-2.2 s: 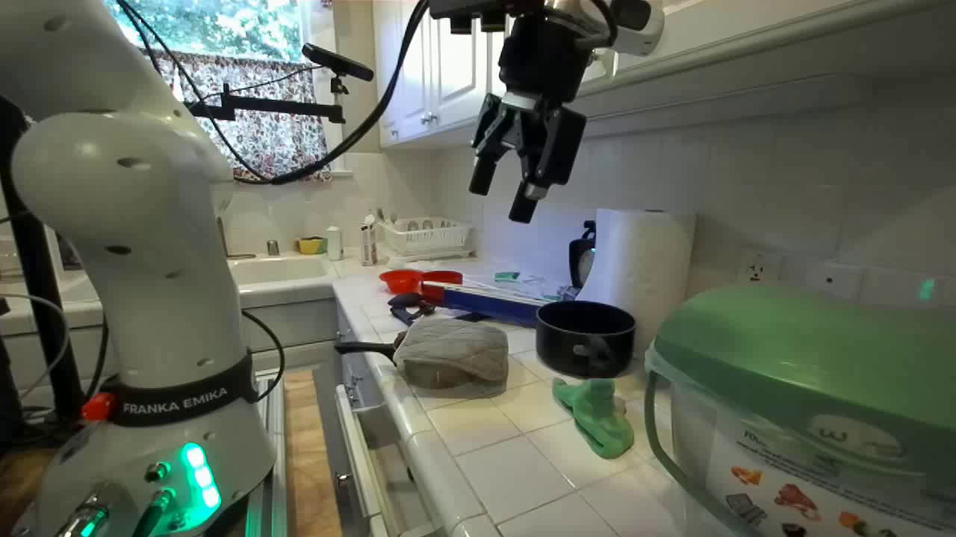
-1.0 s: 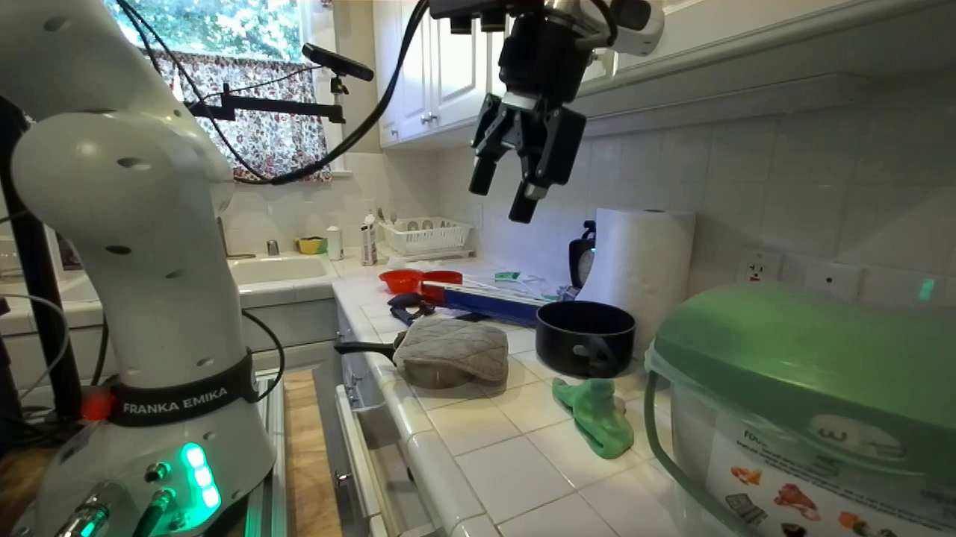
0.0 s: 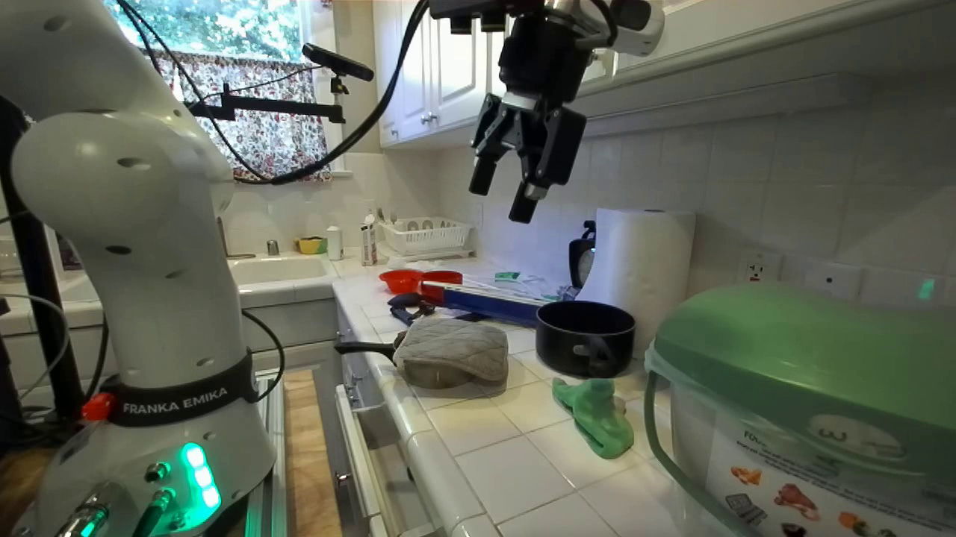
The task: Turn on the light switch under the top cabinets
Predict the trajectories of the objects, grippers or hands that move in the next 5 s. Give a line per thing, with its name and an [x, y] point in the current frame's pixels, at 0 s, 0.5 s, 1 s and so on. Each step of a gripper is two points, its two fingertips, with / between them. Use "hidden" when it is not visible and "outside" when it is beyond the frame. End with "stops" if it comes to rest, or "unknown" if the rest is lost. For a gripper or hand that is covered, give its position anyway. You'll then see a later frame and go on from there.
gripper: [519, 221]/[481, 197] [542, 232]/[495, 213] [600, 271]/[539, 262] [637, 284]/[566, 290] [637, 287]/[566, 293] [685, 294]/[607, 318] [716, 267]/[657, 310] [758, 210]/[719, 266] [760, 259]/[724, 316] [763, 262]/[727, 320] [781, 252]/[756, 312]

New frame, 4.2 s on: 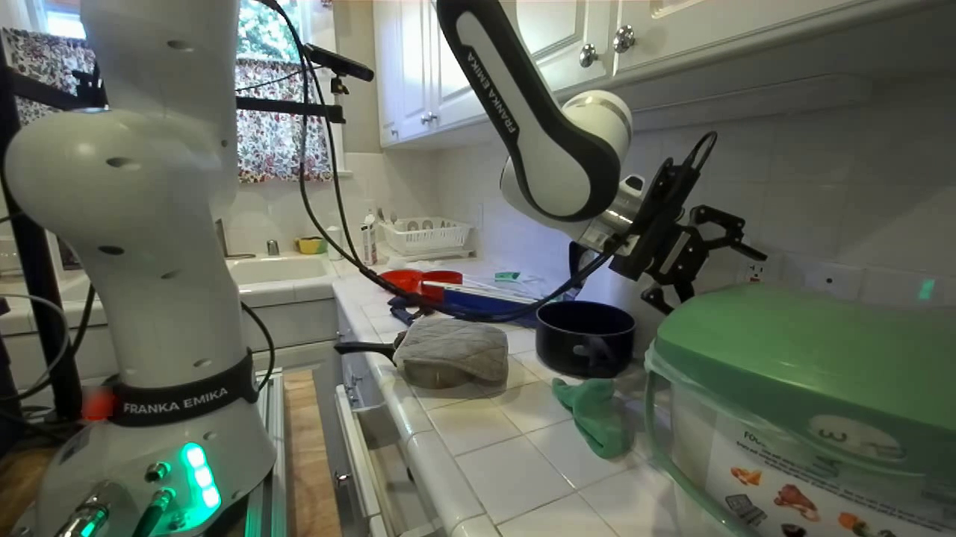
gripper: [760, 261]/[725, 318] [770, 260]/[738, 319] [771, 241]/[751, 298] [778, 240]/[762, 296] [801, 245]/[787, 304] [801, 240]/[787, 298] [804, 238]/[792, 296] [818, 252]/[804, 310] [827, 252]/[815, 309] [832, 257]/[820, 313] [841, 263]/[829, 314]

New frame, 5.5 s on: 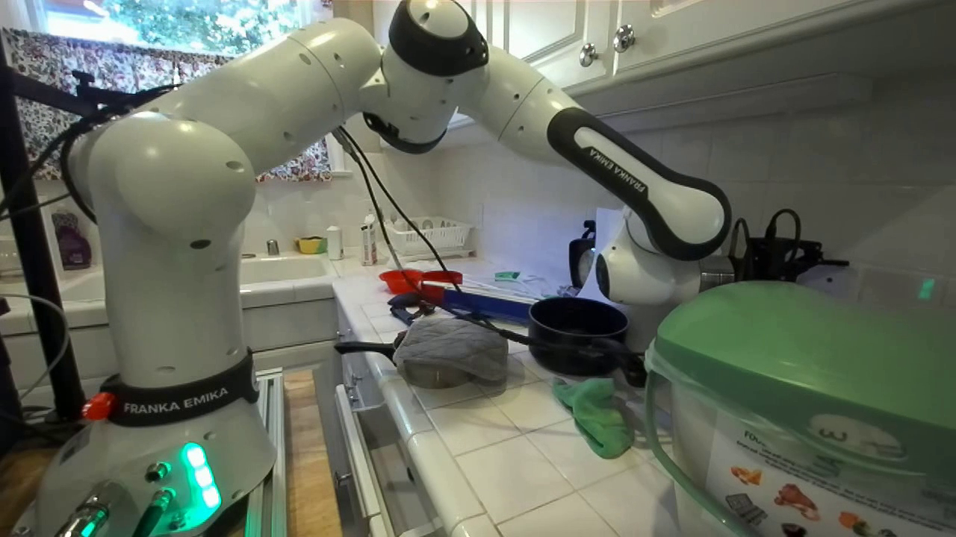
gripper: [841, 266]/[831, 310] [840, 266]/[830, 306] [838, 272]/[831, 301] [774, 252]/[762, 300] [742, 230]/[734, 278] [744, 218]/[737, 267] [716, 219]/[709, 267] [715, 224]/[705, 276] [699, 214]/[685, 266] [672, 202]/[651, 252] [634, 201]/[602, 245]

